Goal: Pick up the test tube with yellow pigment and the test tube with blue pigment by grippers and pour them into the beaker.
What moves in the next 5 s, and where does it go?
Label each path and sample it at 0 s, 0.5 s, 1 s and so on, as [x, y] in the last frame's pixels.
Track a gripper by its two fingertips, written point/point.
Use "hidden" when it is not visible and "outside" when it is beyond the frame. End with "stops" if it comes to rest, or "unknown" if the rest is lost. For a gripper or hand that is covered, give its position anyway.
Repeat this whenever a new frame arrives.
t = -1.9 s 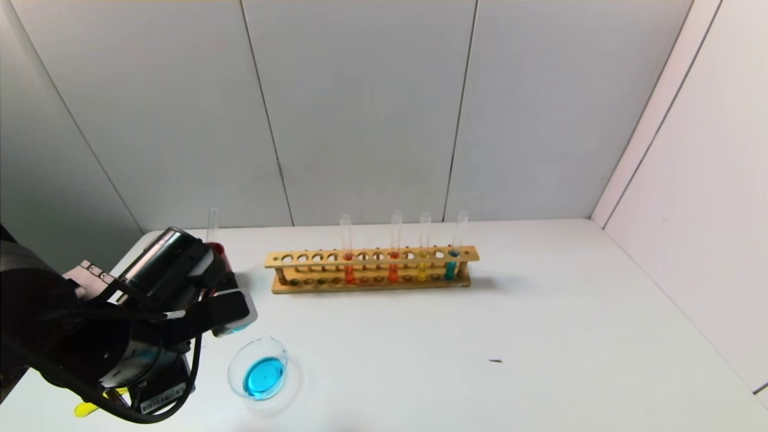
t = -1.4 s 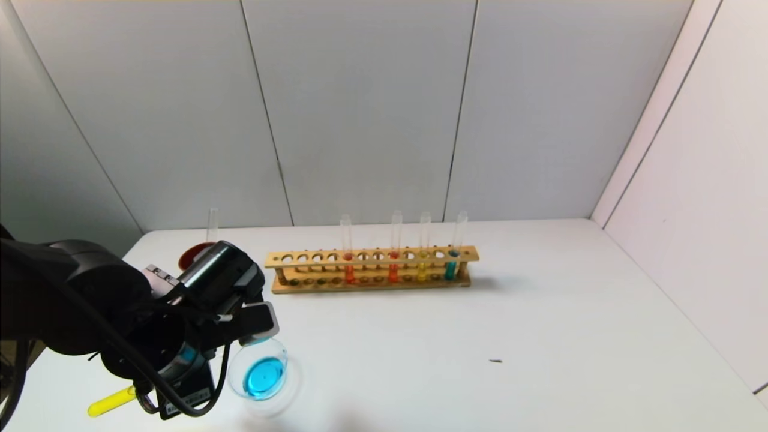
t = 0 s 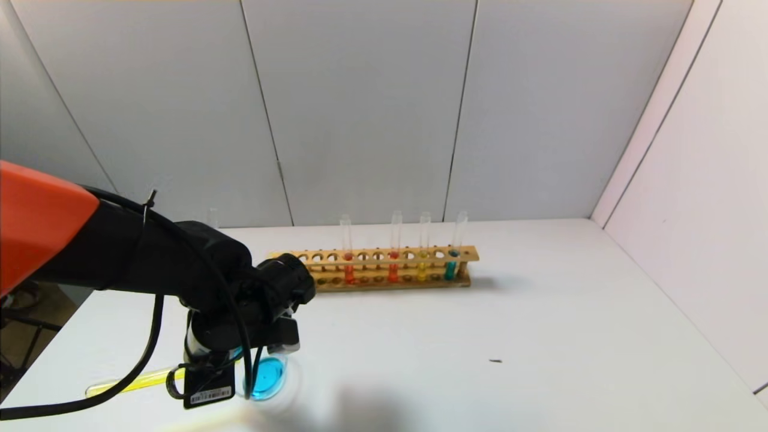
test tube with yellow pigment: [175, 373] [174, 371] [174, 368] [175, 364] [176, 360] [180, 360] [172, 355] [159, 346] [145, 338] [137, 293] [156, 253]
robot's left gripper: [205, 361]/[205, 372] [206, 362]/[205, 373] [202, 358]/[201, 369] [201, 351]/[200, 362] [207, 355]/[205, 366] [212, 357]/[209, 368] [210, 354]/[207, 365] [202, 350]/[203, 362] [186, 308]/[192, 317] [153, 259]/[163, 264] [160, 223]/[171, 225]

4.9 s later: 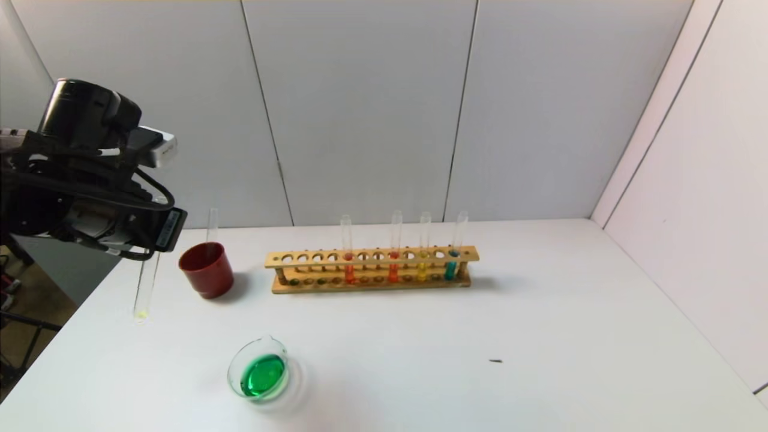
test tube with yellow pigment: [151, 258] [184, 217] [206, 207] [209, 225] [208, 244] [211, 247] stops
robot's left gripper: [159, 228]/[169, 231] [183, 198]/[193, 200] [205, 189]/[214, 190] [208, 203]/[216, 204] [205, 222]/[213, 222] [196, 233]/[216, 234] [166, 219]/[223, 222] [131, 200]/[199, 206] [27, 210]/[122, 214] outside outside

